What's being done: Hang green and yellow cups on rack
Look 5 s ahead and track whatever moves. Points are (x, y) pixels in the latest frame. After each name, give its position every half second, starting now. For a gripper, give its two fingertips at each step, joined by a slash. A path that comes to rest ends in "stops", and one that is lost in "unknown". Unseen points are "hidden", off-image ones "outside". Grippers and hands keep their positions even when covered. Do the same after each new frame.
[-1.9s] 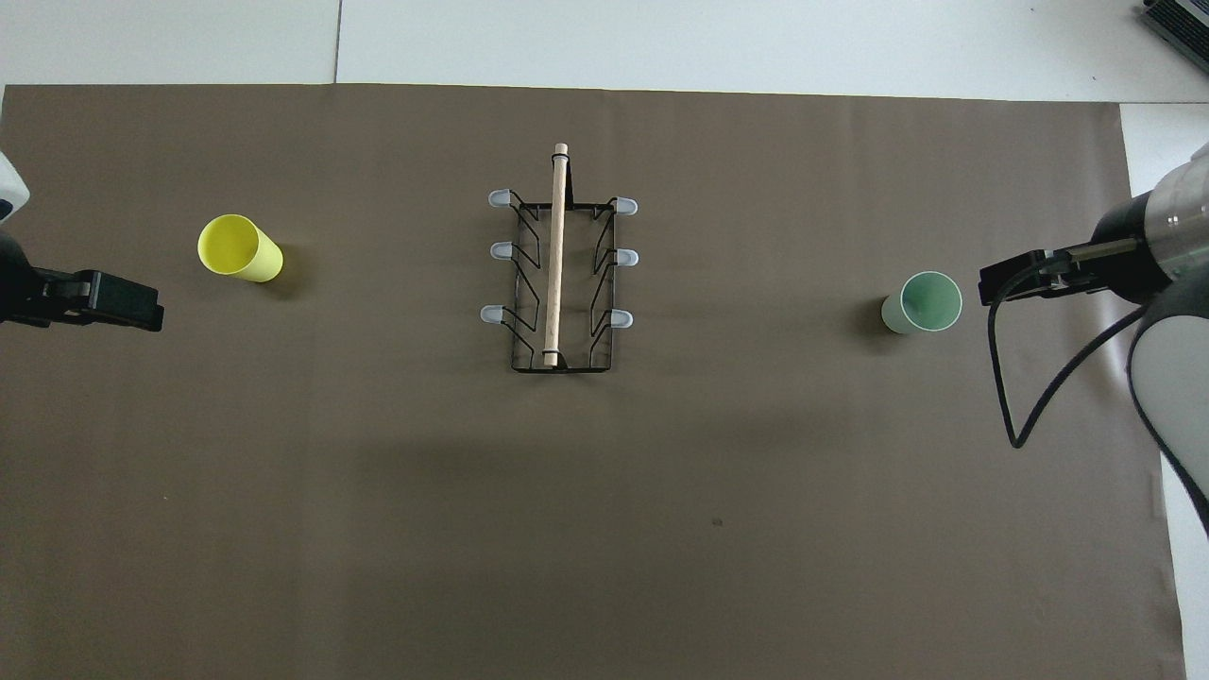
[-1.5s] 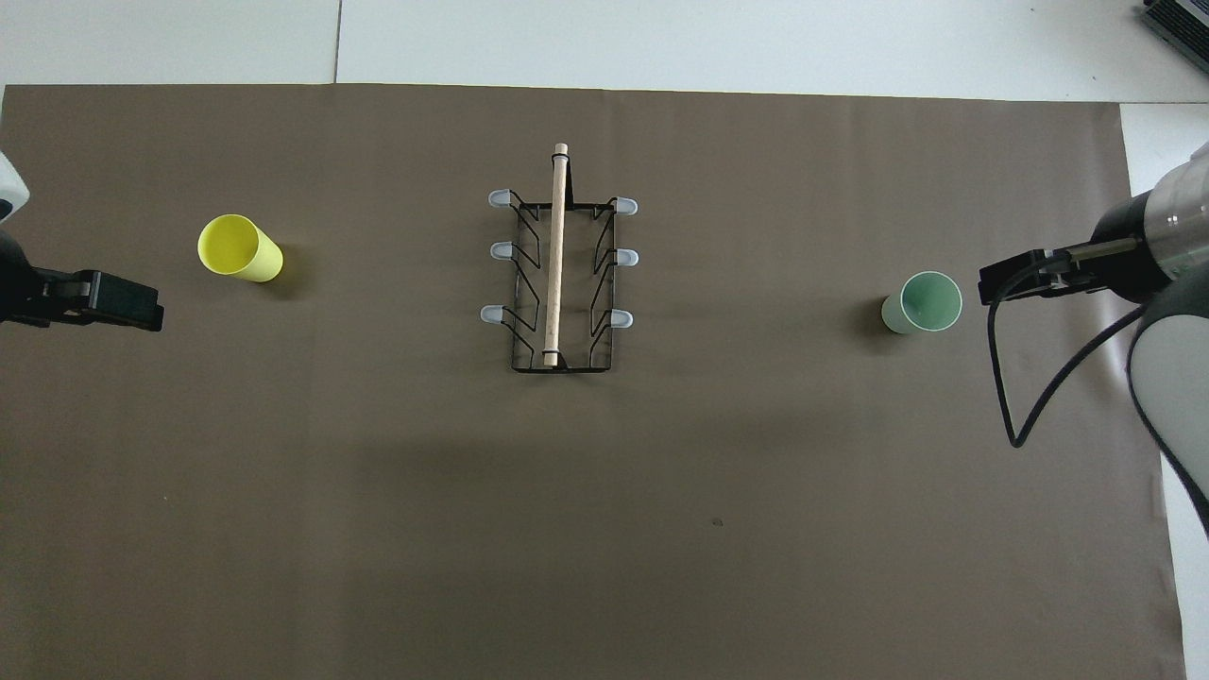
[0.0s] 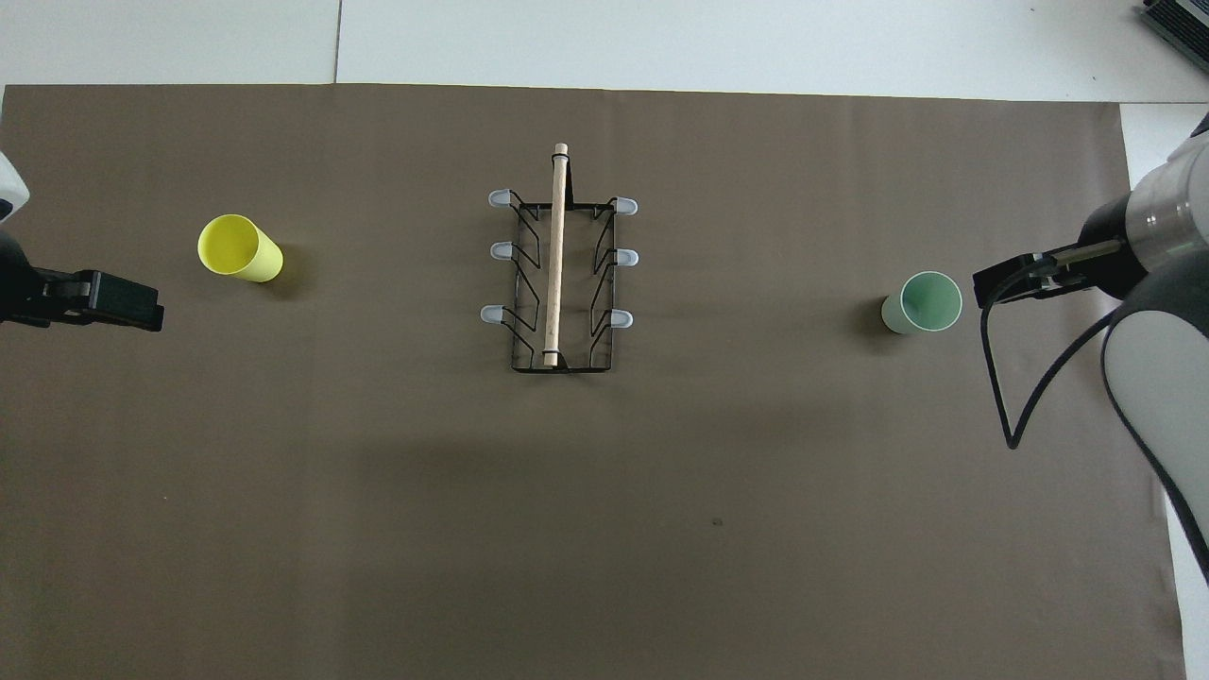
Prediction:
robot's left gripper: (153, 318)/(47, 316) (153, 318)/(47, 316) (152, 317)/(47, 315) (162, 292)/(61, 297) (194, 241)/(106, 256) (160, 228)/(105, 288) (140, 207)/(134, 284) (128, 219)/(151, 287) (148, 246)/(184, 303) (160, 264)/(203, 317) (188, 260)/(234, 309)
robot's right gripper: (1091, 270)/(1000, 302) (1133, 248)/(1070, 324) (1099, 229)/(1079, 320) (974, 235)/(984, 315) (926, 228)/(945, 303) (871, 240)/(890, 309) (847, 270)/(861, 334) (852, 278)/(871, 340) (879, 274)/(903, 334) (891, 273)/(916, 333) (899, 270)/(925, 329)

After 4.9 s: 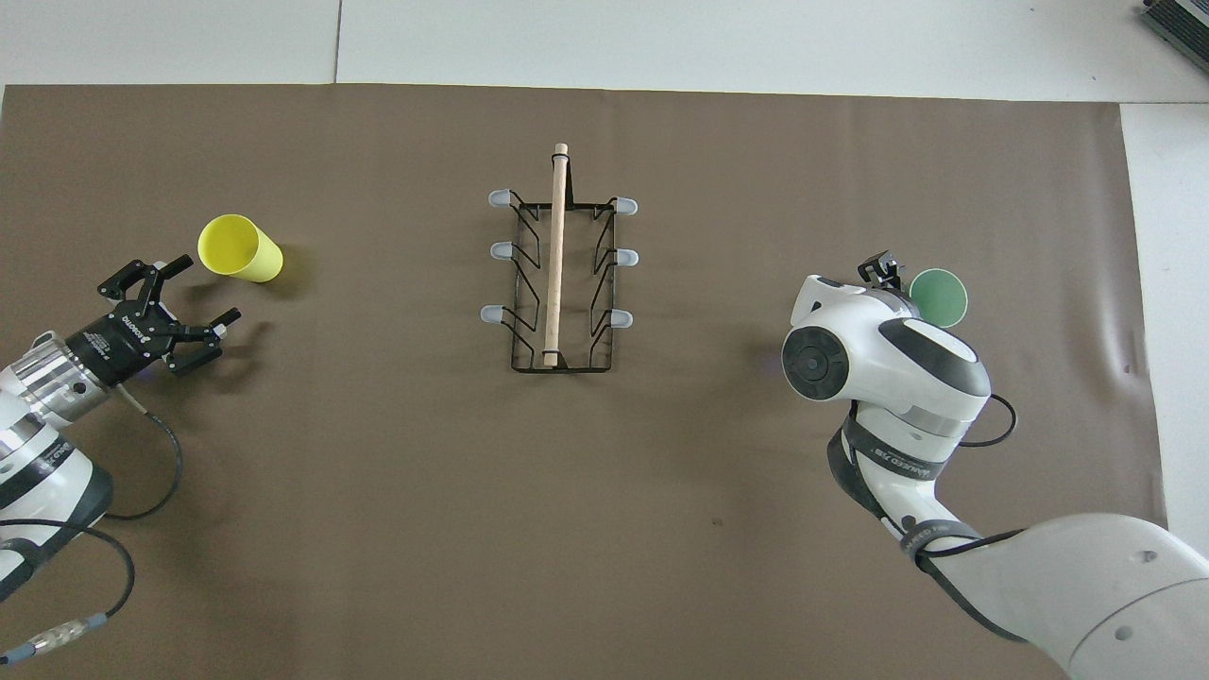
yellow cup: (240, 249) (240, 249) (240, 249) (240, 249) (241, 248) (243, 243) (234, 241) (202, 237) (170, 233) (143, 230) (118, 226)
green cup: (929, 300) (947, 295) (951, 293) (953, 291) (948, 289) hidden (847, 280) (744, 266) (641, 251) (610, 259) (608, 275)
robot's left gripper: (187, 261)/(232, 310) (203, 249)/(251, 294) (217, 244)/(264, 287) (225, 231)/(273, 274) (233, 227)/(282, 270) (248, 222)/(286, 255) (244, 214)/(279, 245) (204, 197)/(232, 240) (180, 195)/(184, 244) (150, 194)/(136, 239) (128, 190)/(102, 231)
robot's right gripper: (899, 270)/(925, 329) (918, 270)/(944, 328) (931, 275)/(949, 314) (930, 273)/(948, 312) (928, 266)/(935, 310) (893, 264)/(884, 311) (831, 247)/(809, 291) (728, 219)/(695, 258) (618, 231)/(576, 263) (628, 246)/(584, 275) (617, 265)/(573, 292)

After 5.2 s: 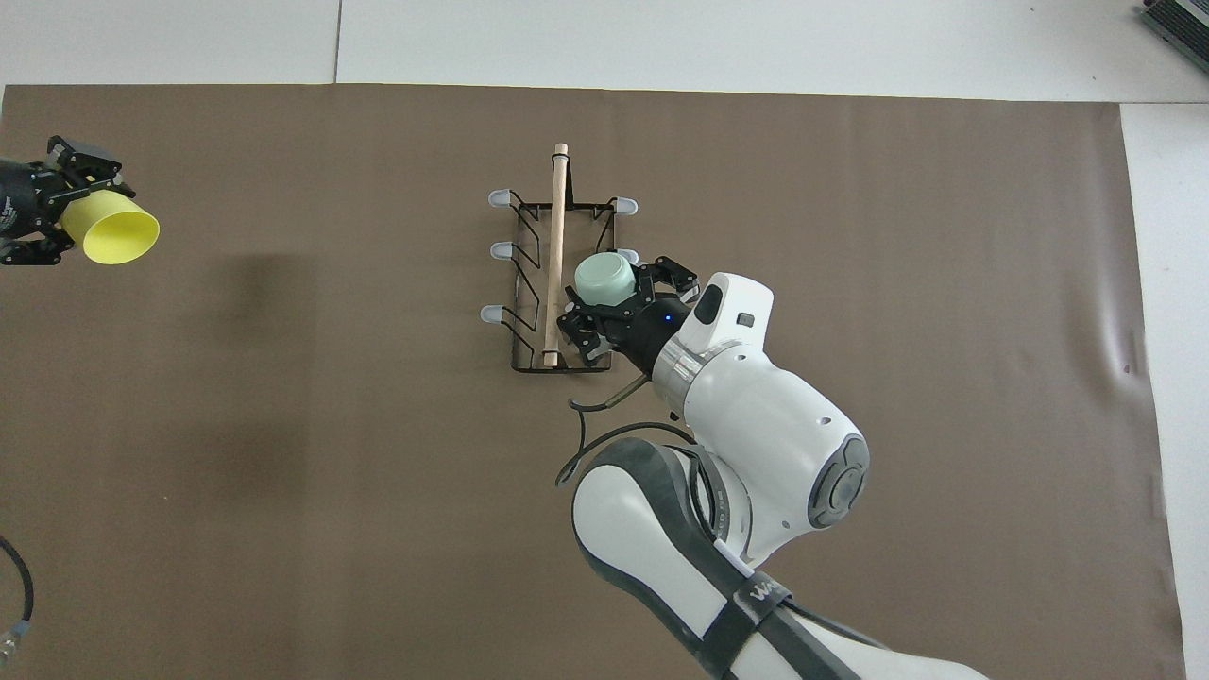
yellow cup: (108, 225) (113, 215) (200, 232) hidden hidden hidden (429, 295) (463, 310) (482, 318) (497, 323) hidden
green cup: (606, 281) (616, 305) (610, 314) (612, 326) (610, 324) hidden (610, 323) (610, 323) (610, 323) (610, 323) hidden
robot's left gripper: (121, 194)/(90, 233) (121, 178)/(80, 217) (176, 196)/(134, 239) (276, 210)/(246, 261) (313, 216)/(291, 271) (406, 252)/(390, 306) (415, 259)/(402, 312) (451, 276)/(436, 327) (476, 287)/(458, 336) (485, 275)/(460, 350) (458, 253)/(436, 329)
robot's right gripper: (627, 273)/(583, 298) (630, 285)/(586, 309) (637, 272)/(571, 307) (662, 222)/(599, 267) (788, 163)/(743, 230) (903, 189)/(883, 270) (948, 243)/(931, 324) (945, 312)/(898, 371) (954, 350)/(881, 383) (1003, 283)/(924, 305) (1015, 257)/(931, 278)

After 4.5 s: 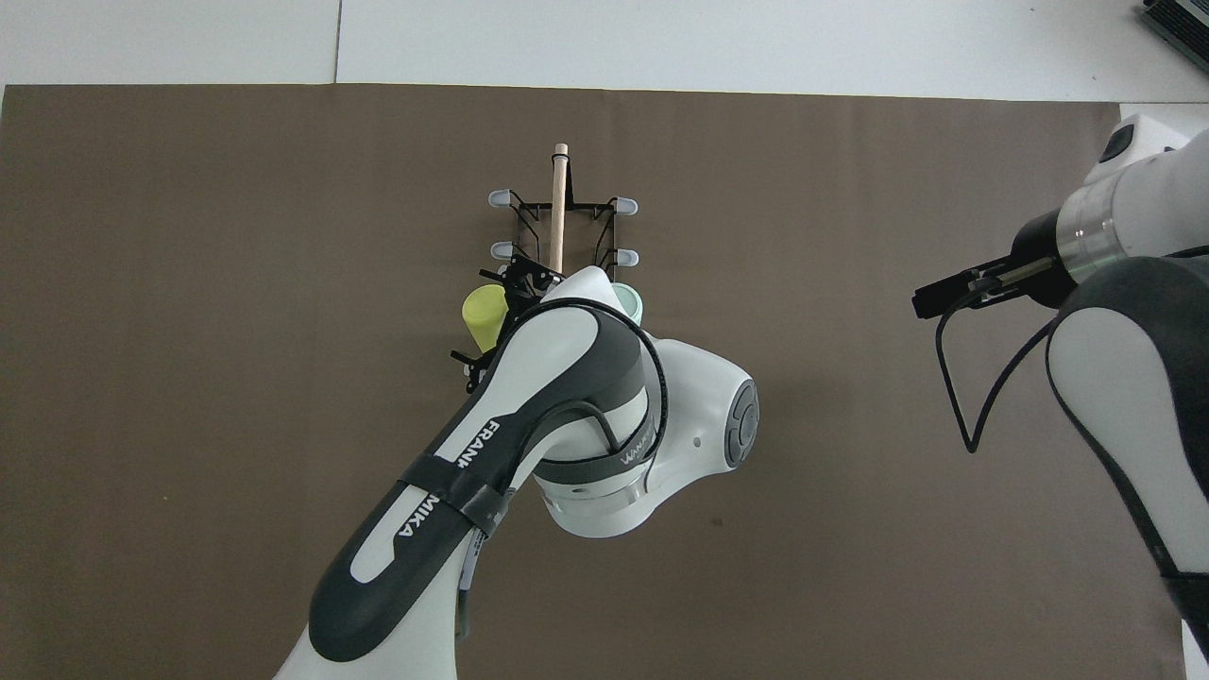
robot's left gripper: (485, 275)/(460, 349) (451, 245)/(430, 321) (323, 158)/(304, 242) (234, 123)/(202, 201) (197, 147)/(130, 195) (180, 270)/(84, 274) (132, 323)/(23, 325) (140, 333)/(33, 332) stops
robot's right gripper: (1005, 282)/(926, 304) (1016, 254)/(931, 274) (1009, 251)/(918, 268) (991, 255)/(900, 272) (956, 261)/(863, 286) (1108, 259)/(1007, 267) (1039, 260)/(940, 277) (1001, 268)/(907, 283) (979, 290)/(889, 301) (1088, 283)/(986, 296) (1151, 282)/(1046, 288)

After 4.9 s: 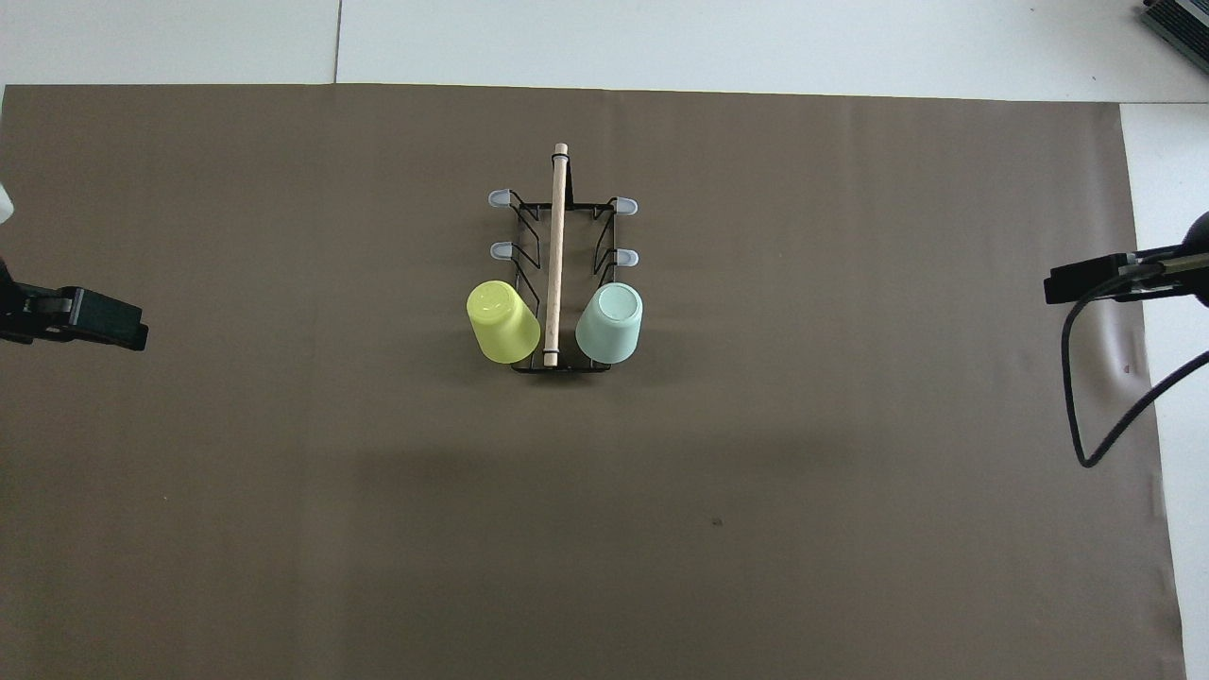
robot's left gripper: (137, 337)/(31, 333) (137, 337)/(31, 333) (137, 337)/(31, 333) (137, 337)/(31, 333) (161, 374)/(60, 367) (231, 450)/(130, 426) (177, 377)/(70, 362) (133, 316)/(29, 311) (138, 313)/(36, 309) (134, 324)/(31, 320) (138, 324)/(36, 319)
robot's right gripper: (1159, 281)/(1054, 290) (1136, 286)/(1029, 286) (1133, 282)/(1027, 282) (1140, 280)/(1034, 279) (1132, 294)/(1027, 294) (1131, 295)/(1026, 295) (1132, 295)/(1027, 295) (1132, 294)/(1027, 294) (1132, 294)/(1027, 294) (1132, 294)/(1027, 294) (1139, 296)/(1037, 292)

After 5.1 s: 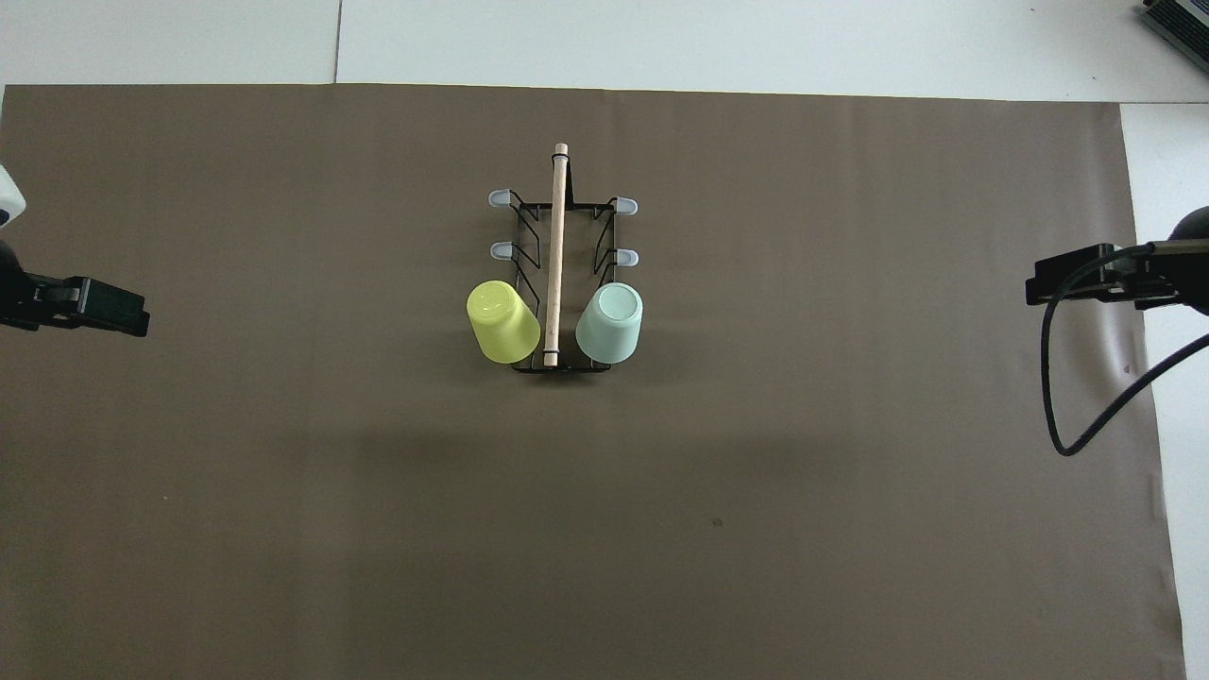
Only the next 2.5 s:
robot's right gripper: (1140, 296)/(1039, 292) (1188, 295)/(1086, 295) (1183, 293)/(1083, 299) (1175, 305)/(1076, 305) stops

